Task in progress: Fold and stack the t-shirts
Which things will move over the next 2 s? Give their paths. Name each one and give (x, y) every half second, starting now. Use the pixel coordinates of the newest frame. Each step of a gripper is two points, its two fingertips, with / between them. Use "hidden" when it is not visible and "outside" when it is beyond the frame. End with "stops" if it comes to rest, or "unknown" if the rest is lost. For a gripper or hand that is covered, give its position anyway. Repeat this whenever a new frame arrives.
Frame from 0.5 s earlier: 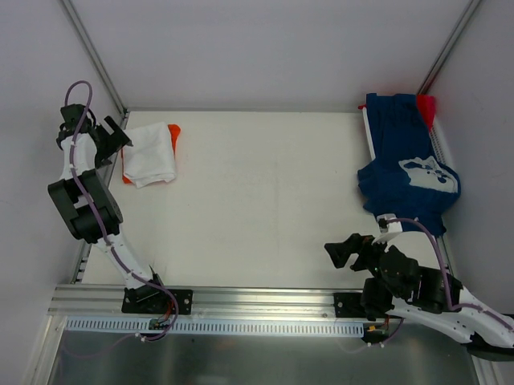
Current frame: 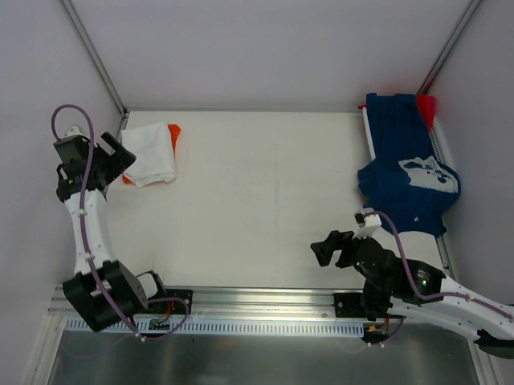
robot's left gripper: (112, 174)/(133, 155) (120, 165)/(149, 150) (121, 174)/(153, 162) (119, 180)/(151, 168) (122, 181)/(153, 169)
robot's right gripper: (313, 244)/(337, 240) (318, 231)/(346, 225) (351, 226)/(381, 224) (344, 229)/(375, 225) (345, 230)/(376, 226)

